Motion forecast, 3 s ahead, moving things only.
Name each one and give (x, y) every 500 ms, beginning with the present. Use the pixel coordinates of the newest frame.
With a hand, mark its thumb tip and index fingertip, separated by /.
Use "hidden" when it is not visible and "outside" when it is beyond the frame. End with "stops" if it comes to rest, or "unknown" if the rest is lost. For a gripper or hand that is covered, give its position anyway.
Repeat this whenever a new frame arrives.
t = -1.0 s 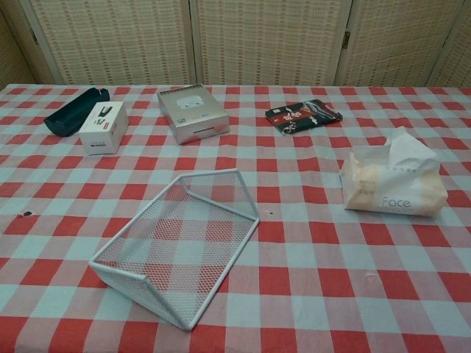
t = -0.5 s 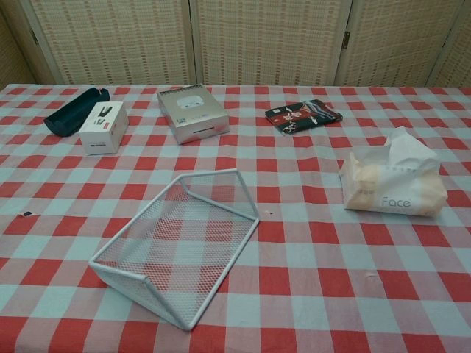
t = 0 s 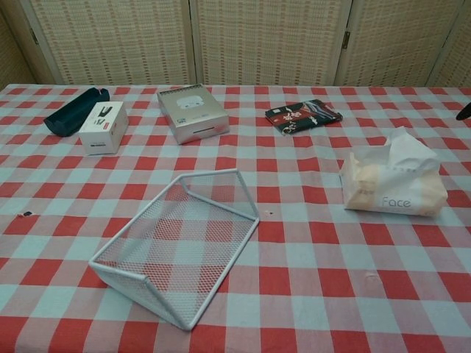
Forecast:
peach tissue pack: (393, 184) (393, 184) (393, 184) (393, 183) (391, 165) (384, 136) (386, 140)
white tissue sheet: (400, 153) (399, 153) (396, 156) (395, 147) (408, 113) (417, 68) (417, 57)
right robot hand: (470, 169)/(457, 118) (425, 179)/(405, 132) (417, 170)/(421, 155) (421, 151)/(441, 153) (428, 94)/(449, 91) (441, 46)/(463, 45) (439, 41)/(461, 43)

